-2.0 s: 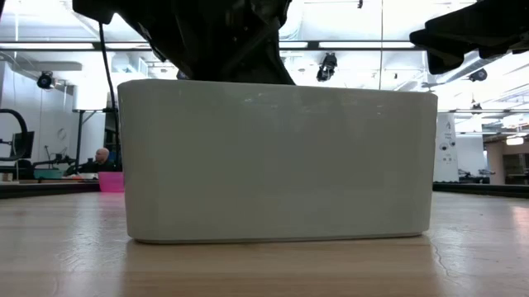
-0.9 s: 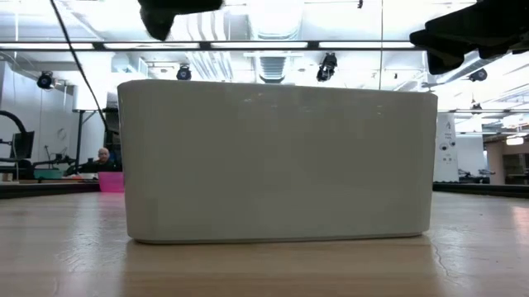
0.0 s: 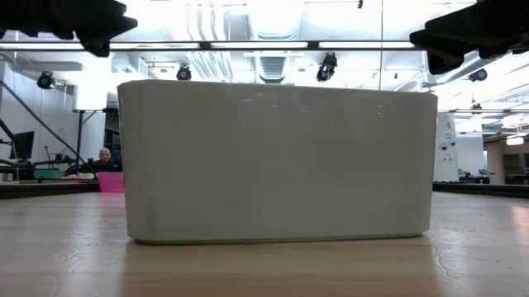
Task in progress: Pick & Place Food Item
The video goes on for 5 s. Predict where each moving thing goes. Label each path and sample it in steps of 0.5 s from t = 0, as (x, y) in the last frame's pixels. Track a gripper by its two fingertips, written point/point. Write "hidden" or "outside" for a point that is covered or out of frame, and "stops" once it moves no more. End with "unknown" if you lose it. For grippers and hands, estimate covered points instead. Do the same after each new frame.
robot's left gripper: (137, 19)/(127, 7) (125, 42)/(114, 35) (116, 101)/(105, 93) (115, 104)/(105, 97) (115, 104)/(105, 97) (115, 105)/(105, 97) (115, 105)/(105, 97) (114, 109)/(103, 102) (112, 114)/(101, 108) stops
robot's right gripper: (424, 29)/(411, 38) (424, 29)/(411, 38) (424, 29)/(411, 39) (424, 29)/(411, 38) (424, 29)/(411, 39) outside/(409, 19) (406, 5)/(401, 27) (405, 9)/(401, 30) outside/(395, 4) (476, 29)/(469, 44) outside

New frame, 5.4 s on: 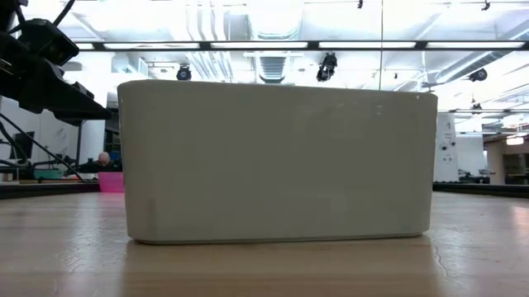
robot's right gripper: outside outside outside outside (494, 184)/(492, 170) (479, 53)/(487, 60) (481, 44)/(497, 54) (476, 84)/(518, 95) (461, 101)/(517, 111) (449, 148)/(507, 149) (454, 181)/(514, 175)

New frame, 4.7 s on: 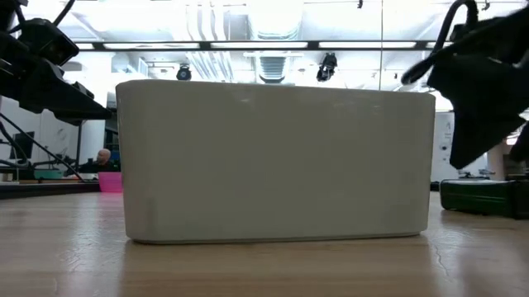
dark green food box: (491, 199) (491, 199) (490, 199) (489, 199) (488, 199) (479, 163) (446, 89) (370, 78) (295, 66) hidden hidden
robot's right gripper: (453, 163)/(511, 160) (456, 191)/(517, 185) (470, 211)/outside (472, 211)/outside (477, 211)/outside (481, 201)/outside (420, 74)/(456, 85) (330, 1)/(361, 24) (252, 36)/(285, 52) (236, 91)/(271, 97) (234, 116)/(269, 118)

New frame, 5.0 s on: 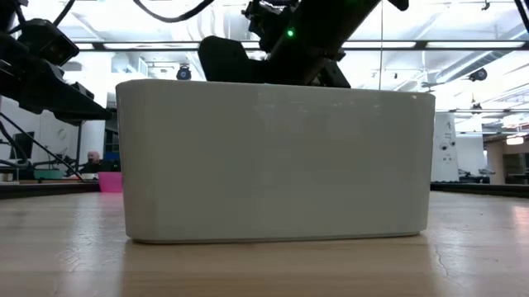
robot's right gripper: (234, 116)/(269, 118) (232, 119)/(267, 121) (230, 120)/(268, 121) (229, 119)/(269, 121) (221, 55)/(263, 67) outside outside outside outside outside outside

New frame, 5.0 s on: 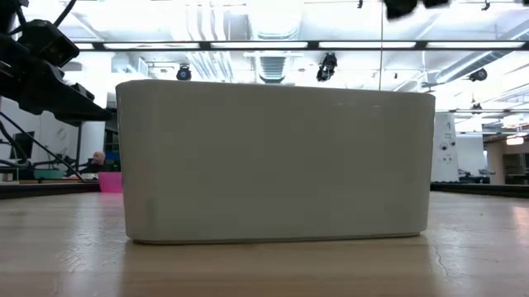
robot's right gripper: outside (418, 37)/(418, 37) (430, 56)/(430, 56) (429, 63)/(429, 63) stops

